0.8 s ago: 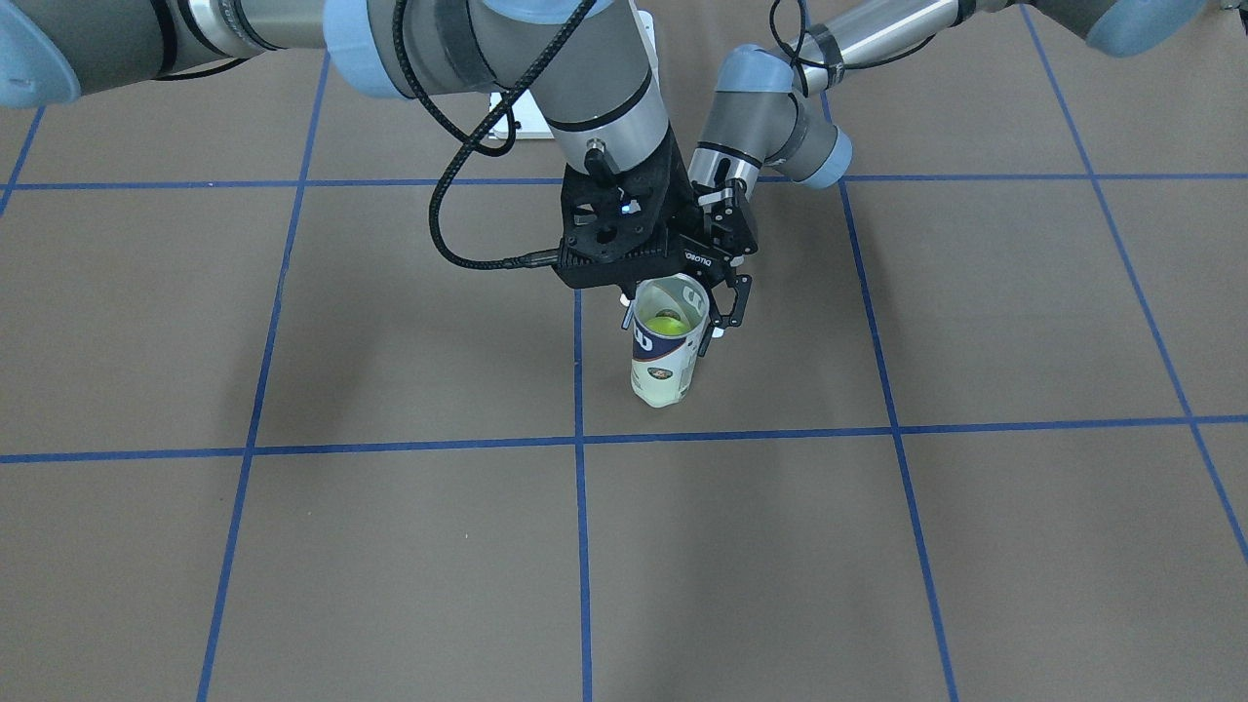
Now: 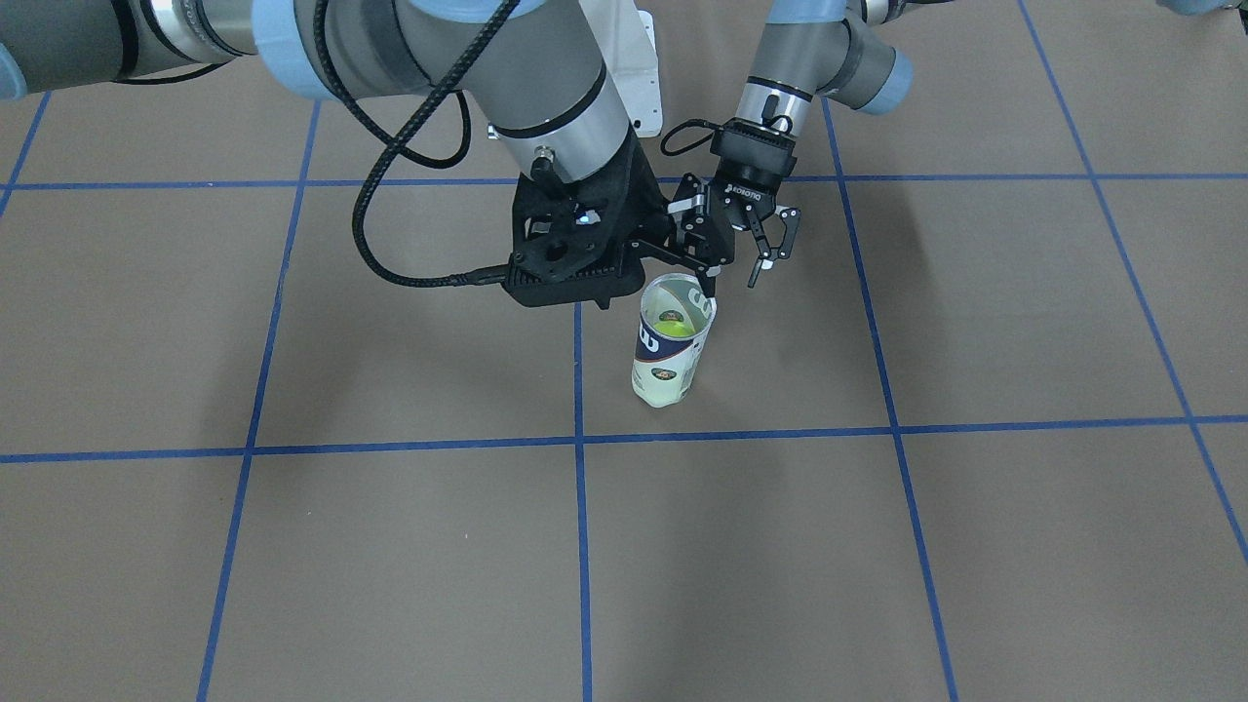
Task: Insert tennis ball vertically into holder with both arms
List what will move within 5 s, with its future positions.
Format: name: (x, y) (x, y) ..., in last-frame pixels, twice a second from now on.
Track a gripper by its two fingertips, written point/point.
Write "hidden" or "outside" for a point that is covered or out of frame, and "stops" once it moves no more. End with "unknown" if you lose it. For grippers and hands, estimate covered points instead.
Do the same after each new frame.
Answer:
robot's left gripper: (747, 285)/(682, 261) (779, 236)/(719, 203) (907, 287)/(839, 259) (1092, 354)/(1011, 331) outside/(1192, 344) outside outside outside outside stops
robot's right gripper: (705, 299)/(609, 309) (532, 357)/(436, 368) (222, 440)/(124, 462) outside outside outside outside outside outside outside outside

